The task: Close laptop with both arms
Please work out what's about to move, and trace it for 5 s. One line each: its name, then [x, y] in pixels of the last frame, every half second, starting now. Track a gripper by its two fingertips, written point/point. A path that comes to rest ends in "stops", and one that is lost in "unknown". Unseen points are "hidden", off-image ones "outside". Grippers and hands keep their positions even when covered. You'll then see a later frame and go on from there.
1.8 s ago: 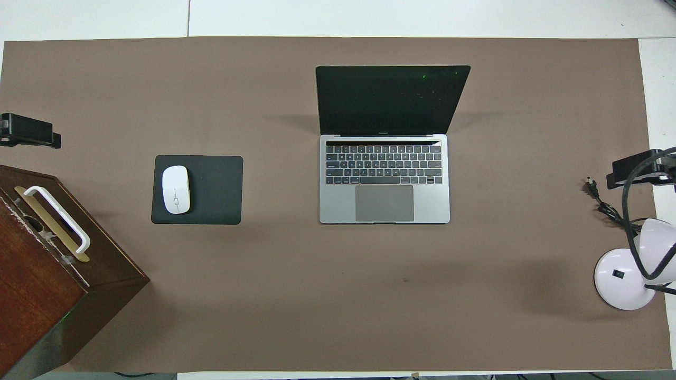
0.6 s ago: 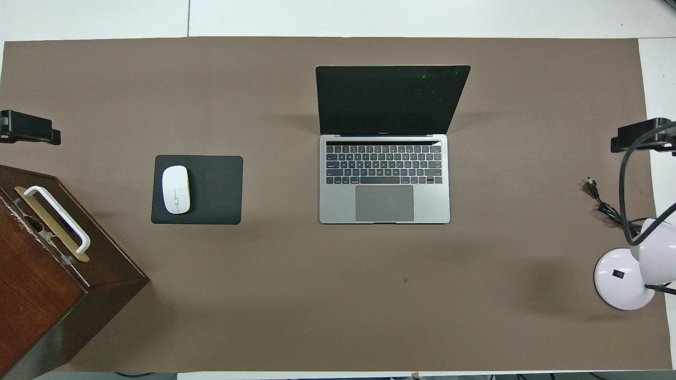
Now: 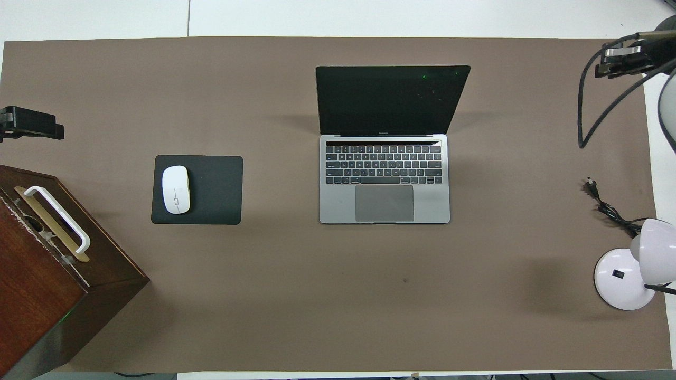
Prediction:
silver laptop: [388, 144] [388, 144] [388, 144] [388, 144] [388, 144] [388, 144] [388, 144] [388, 144] [388, 145] [388, 146] [388, 158]
robot's left gripper: [56, 131]/outside [53, 135]/[23, 137] [57, 129]/[57, 129] [144, 127]/[144, 127] [230, 163]/[229, 163] [282, 187]/[282, 187] [306, 192]/[305, 191] [323, 198]/[322, 198] [328, 202]/[328, 202] stops
robot's right gripper: [612, 72]/[598, 71] [561, 28]/[560, 28] [511, 3]/[511, 3] [436, 10]/[435, 10] [393, 22]/[393, 22] [407, 28]/[406, 28] [424, 53]/[424, 53] [418, 60]/[418, 60] [420, 64]/[419, 64] [420, 67]/[419, 67] [416, 92]/[416, 92]

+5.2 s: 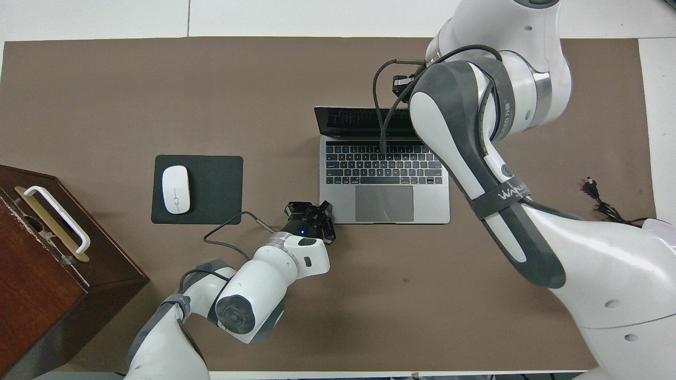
silver laptop: [388, 164] [388, 177] stops
robot's left gripper: [326, 203]/[326, 202] [325, 203]/[325, 202] [325, 203]/[325, 203] [324, 203]/[324, 203] [324, 204]/[324, 203] [324, 204]/[324, 203] [324, 204]/[324, 203] [324, 204]/[324, 203] [324, 204]/[324, 203] [322, 204]/[322, 203] [293, 207]/[293, 207]
robot's right gripper: [411, 106]/[411, 106] [402, 140]/[401, 140] [396, 166]/[396, 166] [395, 178]/[394, 178] [395, 182]/[395, 182] [393, 184]/[392, 184] [393, 185]/[392, 185] [393, 185]/[392, 185] [402, 141]/[401, 141] [524, 65]/[491, 71] [620, 83]/[569, 99]

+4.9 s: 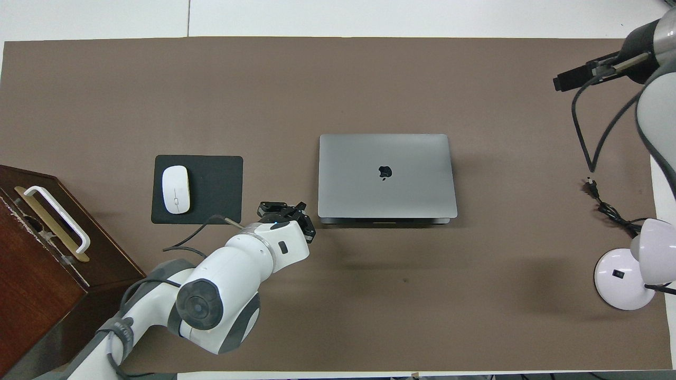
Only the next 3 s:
robot's left gripper: [305, 205]/[304, 204] [262, 212]/[261, 212] [224, 207]/[200, 198] [145, 184]/[96, 180] [72, 153]/[17, 155] [64, 136]/[9, 139] [71, 145]/[16, 147]
robot's right gripper: [605, 67]/[556, 82] [630, 129]/[576, 136] [625, 148]/[570, 151] [648, 147]/[589, 149] [657, 152]/[596, 154] stops

